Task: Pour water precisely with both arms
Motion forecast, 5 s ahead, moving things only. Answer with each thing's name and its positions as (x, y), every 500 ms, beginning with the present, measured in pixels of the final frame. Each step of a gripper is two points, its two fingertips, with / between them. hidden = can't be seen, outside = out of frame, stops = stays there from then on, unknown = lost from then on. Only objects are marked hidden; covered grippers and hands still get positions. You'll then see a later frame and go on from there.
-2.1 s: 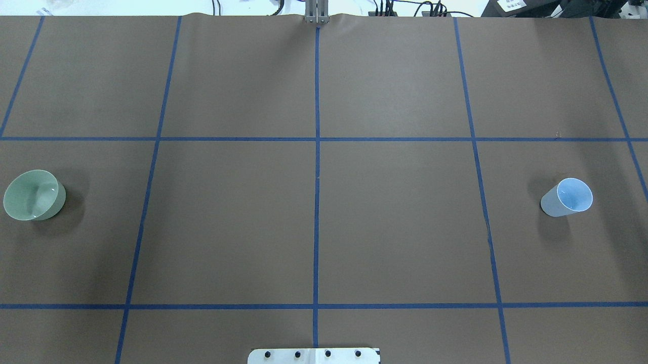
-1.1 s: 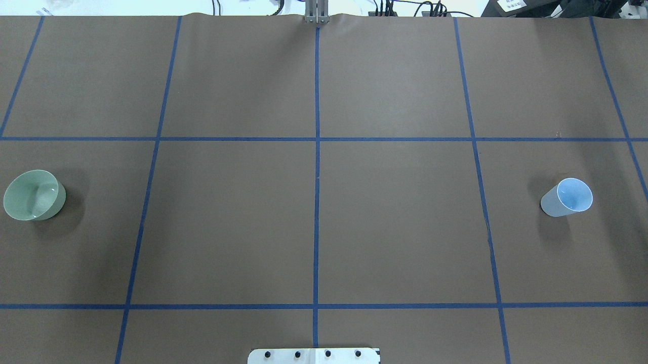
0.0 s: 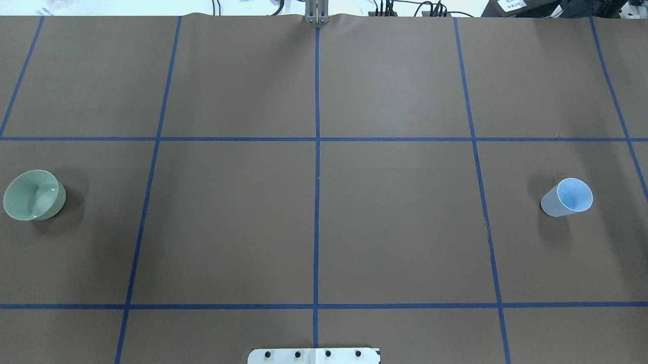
pale green bowl: (34, 195) (34, 195) (34, 195) (34, 195) (49, 190) (89, 159) (167, 142) (256, 158) (313, 179) (318, 185) (319, 186)
robot's left gripper: outside outside/(6, 167) outside/(25, 183) (9, 183)/(30, 187) (29, 184)/(29, 185) (61, 165)/(62, 165) (144, 144)/(145, 144) (240, 162)/(241, 162) (293, 183)/(294, 183) (291, 188)/(302, 186) (263, 169)/(303, 162)

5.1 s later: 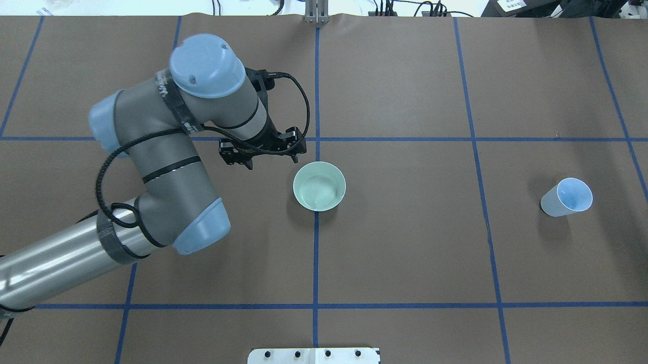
robot's left gripper: (253, 164)/(294, 159) (153, 135)/(198, 140) (10, 90)/(53, 106) outside outside outside outside outside stops
robot's right gripper: outside outside (646, 95)/outside (601, 103)/outside (568, 129)/(615, 149) (547, 162)/(592, 185) (549, 183)/(591, 209) (540, 190)/(578, 216) (545, 195)/(581, 222) (556, 193)/(590, 219) (561, 184)/(595, 211)

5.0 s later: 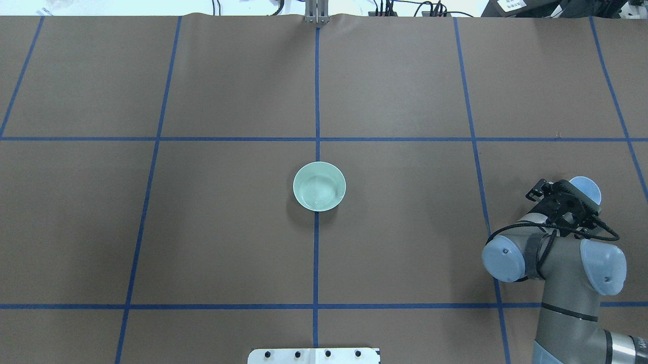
light blue cup: (574, 196) (573, 194) (577, 186) (583, 172) (575, 148) (557, 123) (532, 112) (506, 110) (476, 117) (451, 134) (430, 152)
robot's right gripper: (561, 185)/(595, 212) (561, 183)/(594, 209) (566, 180)/(594, 201) (572, 165)/(599, 185) (568, 134)/(596, 153) (542, 110)/(571, 124) (513, 104)/(543, 115) (490, 104)/(523, 104) (455, 117)/(483, 108) (433, 146)/(453, 125) (418, 170)/(429, 142)

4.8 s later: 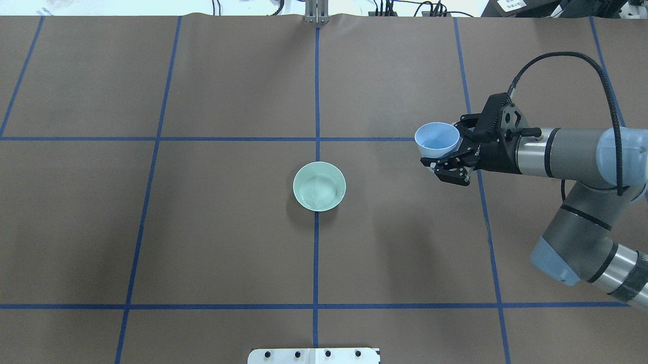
light blue cup: (436, 146) (419, 163) (389, 176) (362, 184) (345, 188) (345, 190) (344, 192) stops
robot's right gripper: (421, 161)/(435, 134) (411, 180)/(421, 151) (376, 192)/(386, 164) (344, 201)/(356, 173) (332, 204)/(346, 176) stops

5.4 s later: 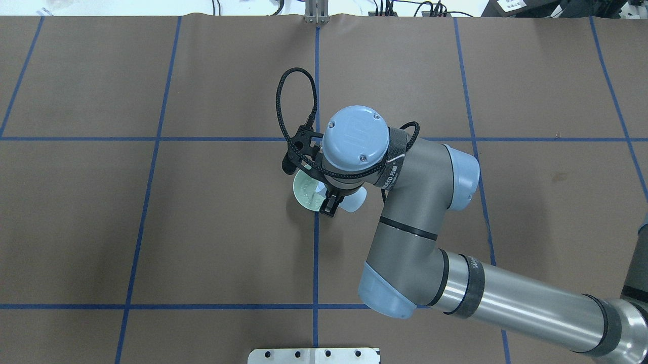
light blue cup: (340, 193) (337, 189) (334, 185) (331, 164) (338, 140) (371, 122) (415, 114) (480, 126) (539, 139) (573, 151) (581, 159)
robot's right gripper: (331, 204)/(344, 175) (329, 202)/(341, 173) (322, 198)/(337, 170) (311, 176)/(335, 154) (324, 142)/(354, 128) (349, 117)/(381, 111) (396, 109)/(428, 111) (461, 121)/(493, 126) (522, 133)/(554, 140) (561, 146)/(592, 153) (566, 151)/(598, 157)

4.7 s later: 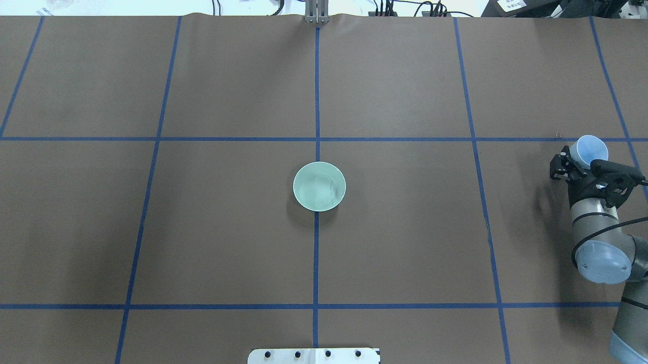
robot's right gripper: (566, 148)/(597, 155) (562, 151)/(599, 159) (559, 151)/(598, 160) (566, 159)/(606, 167) (567, 164)/(606, 171) (564, 168)/(602, 175) (574, 176)/(611, 182) (577, 179)/(614, 183) (581, 179)/(619, 180) (600, 158)/(639, 159) (636, 120)/outside

